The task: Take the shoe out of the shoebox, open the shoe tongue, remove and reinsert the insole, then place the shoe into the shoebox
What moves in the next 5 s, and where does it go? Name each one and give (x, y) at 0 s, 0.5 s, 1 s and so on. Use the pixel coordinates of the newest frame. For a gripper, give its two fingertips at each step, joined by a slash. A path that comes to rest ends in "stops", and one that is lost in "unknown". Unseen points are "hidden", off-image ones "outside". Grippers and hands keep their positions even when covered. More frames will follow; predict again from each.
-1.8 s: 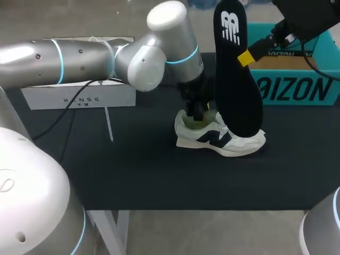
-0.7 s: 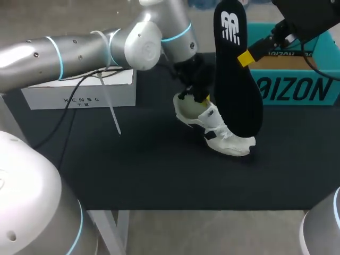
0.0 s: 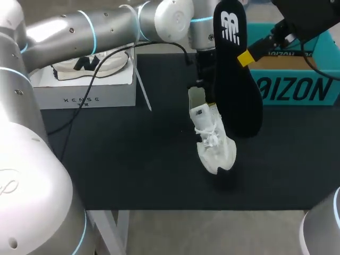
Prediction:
white sneaker: (211, 132) (205, 139) (206, 140) (207, 142) (209, 146) (210, 147) stops
robot's left gripper: (216, 111)/(215, 111) (215, 123)/(214, 123) (217, 125)/(216, 125) (217, 126)/(216, 126) (216, 128)/(215, 128) (225, 127)/(217, 127) (230, 88)/(206, 95) (214, 79)/(190, 92) (209, 78)/(191, 99) (202, 75)/(195, 102) (214, 75)/(213, 102)

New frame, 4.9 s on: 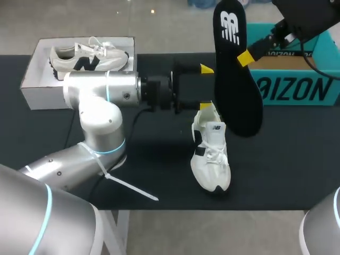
black and blue insole: (236, 71) (236, 71) (236, 71) (236, 71) (241, 74) (241, 87) (236, 102) (227, 96) (218, 89) (211, 85) (211, 89)
robot's left gripper: (213, 74)/(211, 102) (210, 75)/(212, 100) (197, 72)/(198, 97) (197, 71)/(198, 97) (196, 72)/(197, 97) (205, 72)/(206, 96) (207, 78)/(208, 100) (203, 80)/(203, 101) (208, 79)/(207, 99) (210, 85)/(210, 92) (209, 88)/(209, 89)
robot's right gripper: (240, 63)/(241, 63) (240, 63)/(241, 63) (240, 63)/(241, 63) (240, 63)/(241, 63) (241, 63)/(241, 63) (261, 81)/(262, 81) (243, 91)/(243, 92) (231, 78)/(231, 78) (216, 73)/(217, 73) (216, 72)/(216, 72) (216, 75)/(218, 77)

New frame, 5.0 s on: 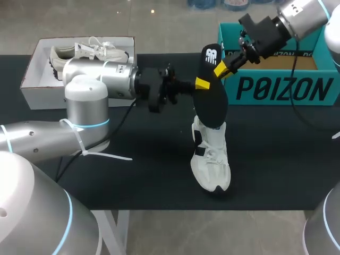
black and blue insole: (211, 89) (211, 92) (211, 95) (212, 97) (212, 97) (219, 99) (216, 92) (210, 89) (205, 86) (204, 84) (205, 81)
robot's left gripper: (209, 88)/(209, 89) (208, 92)/(208, 93) (208, 94)/(208, 95) (210, 94)/(210, 95) (210, 95)/(210, 96) (216, 97)/(216, 98) (213, 93)/(213, 95) (212, 92)/(212, 93) (203, 91)/(203, 92) (203, 87)/(202, 87) (203, 80)/(203, 80)
robot's right gripper: (216, 75)/(217, 76) (231, 72)/(244, 73) (246, 69)/(265, 60) (251, 71)/(276, 55) stops

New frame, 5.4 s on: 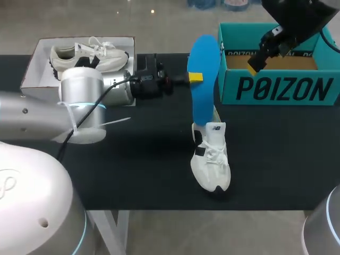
black and blue insole: (203, 79) (203, 79) (207, 79) (210, 83) (211, 83) (211, 83) (212, 89) (214, 95) (215, 96) (219, 89) (210, 104)
robot's left gripper: (202, 78)/(202, 78) (202, 78)/(202, 78) (208, 79)/(208, 79) (208, 90)/(208, 91) (209, 90)/(208, 91) (208, 90)/(208, 91) (213, 95)/(212, 96) (210, 102)/(210, 103) (211, 101)/(211, 103) (219, 87)/(219, 88) (207, 102)/(206, 103)

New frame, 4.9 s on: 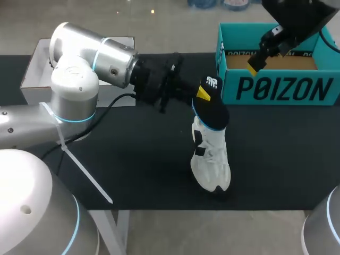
robot's left gripper: (210, 101)/(209, 102) (203, 102)/(202, 103) stops
robot's right gripper: (251, 73)/(278, 56) (252, 73)/(278, 56) (252, 73)/(278, 57) (252, 73)/(278, 57) (230, 92)/(255, 75) (236, 92)/(261, 77) (254, 82)/(274, 78) (251, 92)/(260, 97) (239, 95)/(243, 100) (225, 94)/(230, 100) (214, 91)/(218, 99)

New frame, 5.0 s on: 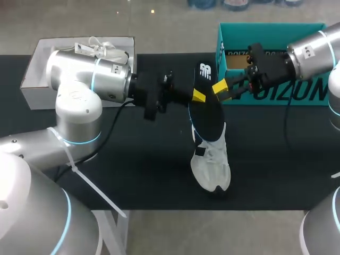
black and blue insole: (207, 101) (207, 101) (206, 101) (206, 102) (208, 101) (212, 99) stops
robot's left gripper: (204, 101)/(204, 102) (204, 101)/(204, 102) (204, 101)/(204, 102) (204, 101)/(204, 102) (204, 96)/(199, 109) (173, 114)/(164, 143) (167, 105)/(163, 136) (167, 106)/(162, 137) (148, 112)/(138, 143) (134, 121)/(122, 151) (113, 126)/(99, 155)
robot's right gripper: (214, 91)/(218, 99) (213, 96)/(215, 100) (211, 99)/(213, 102) (212, 102)/(212, 102) (213, 101)/(214, 101) (220, 98)/(220, 98) stops

